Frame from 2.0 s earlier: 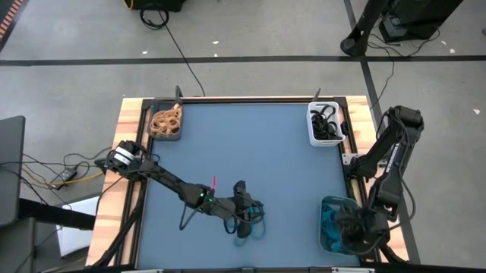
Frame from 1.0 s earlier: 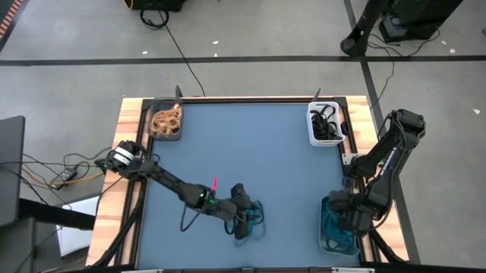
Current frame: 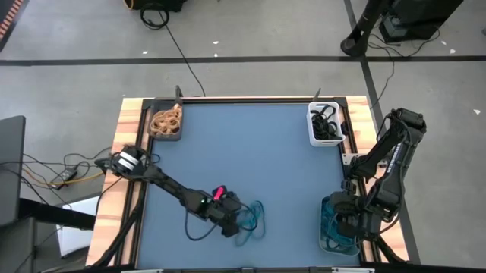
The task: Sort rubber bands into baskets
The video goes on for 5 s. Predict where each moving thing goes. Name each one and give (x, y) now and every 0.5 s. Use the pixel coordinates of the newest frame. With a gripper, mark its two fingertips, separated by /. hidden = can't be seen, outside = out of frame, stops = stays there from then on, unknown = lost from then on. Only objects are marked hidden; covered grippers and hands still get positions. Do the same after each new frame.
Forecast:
blue rubber band: (247, 219) (259, 220) (261, 218) (261, 212) (266, 210) (285, 203) (304, 197) (320, 200) (333, 217) (333, 221) (334, 224)
blue rubber band: (248, 225) (262, 226) (269, 222) (269, 217) stops
blue rubber band: (257, 223) (266, 226) (276, 225) stops
robot's left gripper: (236, 208)/(238, 214) (251, 211)/(251, 211) (265, 205)/(265, 206) (265, 200)/(265, 200) (265, 200)/(265, 200) (264, 203)/(265, 206) (264, 203)/(265, 210) (264, 206)/(265, 214) (264, 203)/(266, 211) (262, 205)/(264, 213) (261, 207)/(263, 214)
robot's right gripper: (330, 215)/(331, 206) (317, 212)/(318, 205) (294, 212)/(295, 202) (275, 212)/(277, 199) (263, 210)/(266, 197) (273, 201)/(273, 200) (300, 187)/(300, 186) (330, 202)/(330, 202) (347, 224)/(347, 223) (343, 229)/(343, 221) (340, 215)/(342, 204)

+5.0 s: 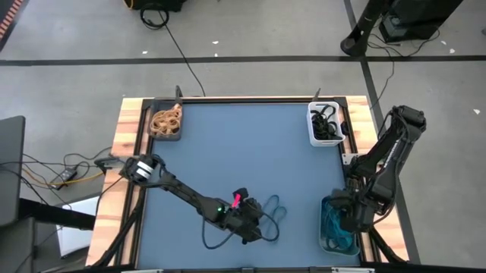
blue rubber band: (269, 214) (272, 215) (274, 215) (277, 216) (278, 216) (280, 215) (284, 214) (305, 212) (333, 222) (342, 237) (343, 239)
robot's left gripper: (261, 207)/(263, 214) (262, 208)/(264, 215) (263, 213)/(263, 213) (279, 221)/(279, 221) (279, 222)/(279, 223) (278, 222)/(279, 223) (278, 219)/(279, 222) (271, 214)/(273, 220) (274, 219)/(276, 225) stops
robot's right gripper: (340, 215)/(342, 204) (335, 214)/(336, 204) (319, 212)/(320, 203) (297, 230)/(295, 220) (281, 222)/(278, 211) (279, 219)/(278, 217) (284, 207)/(284, 207) (307, 201)/(306, 201) (342, 226)/(341, 226) (348, 238)/(347, 238) (338, 229)/(337, 225)

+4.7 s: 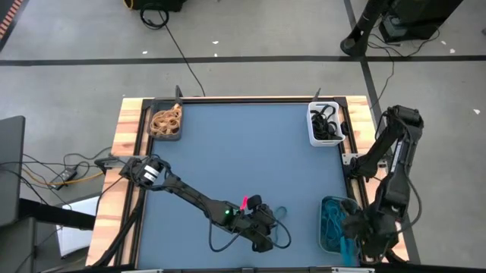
blue rubber band: (345, 243) (341, 236) (338, 231) stops
blue rubber band: (276, 223) (276, 223) (276, 222) (276, 219) (275, 217) (275, 217) (275, 218) (275, 218) (275, 220) (282, 220) (300, 217)
robot's left gripper: (275, 219)/(277, 225) (275, 219)/(277, 225) (278, 215)/(280, 220) (272, 205)/(274, 210) (274, 211)/(274, 211) (276, 216)/(276, 216) (270, 211)/(270, 212) (266, 209)/(266, 209) (263, 209)/(264, 209) (256, 204)/(256, 204) (256, 203)/(256, 204)
robot's right gripper: (344, 239)/(343, 238) (338, 223)/(336, 216) (335, 203)/(335, 197) (333, 204)/(334, 199) (328, 208)/(328, 202) (300, 219)/(299, 212) (286, 220)/(282, 207) (280, 218)/(273, 203) (278, 219)/(274, 212) (286, 205)/(286, 205) (324, 205)/(324, 204)

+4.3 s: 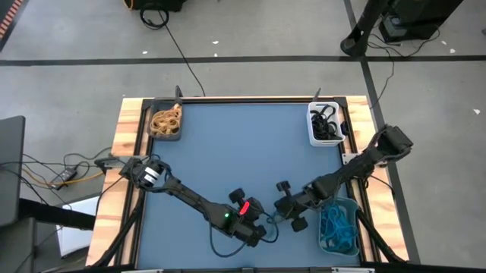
blue rubber band: (275, 221) (293, 218) (311, 215) (329, 212) (332, 225) (336, 234) (345, 240) stops
robot's left gripper: (260, 206)/(260, 206) (256, 203)/(256, 204) (257, 204)/(257, 204) (257, 204)/(257, 204) (257, 204)/(257, 204) (259, 206)/(259, 206) (260, 206)/(260, 207) (258, 180)/(258, 181) (249, 168)/(249, 169) (228, 147)/(228, 147) (210, 140)/(211, 141)
robot's right gripper: (278, 212)/(278, 211) (306, 200)/(306, 200) (338, 212)/(338, 211) (345, 223)/(345, 223) (339, 244)/(336, 240) (337, 233)/(333, 225) (310, 204)/(309, 196) (294, 191)/(294, 188) (279, 176)/(279, 175) (281, 153)/(281, 153) (302, 143)/(302, 143)

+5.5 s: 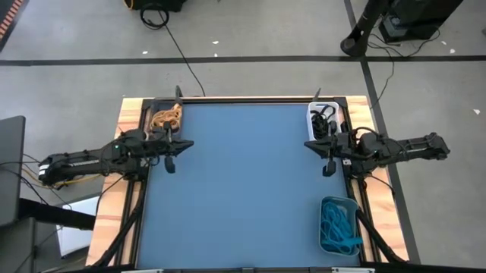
robot's left gripper: (195, 144)/(195, 144) (194, 148)/(194, 148) (193, 148)/(193, 148) (191, 152)/(191, 152) stops
robot's right gripper: (304, 144)/(304, 144) (299, 145)/(299, 145) (306, 146)/(306, 146) (304, 150)/(304, 150) (302, 153)/(302, 153) (301, 158)/(301, 157) stops

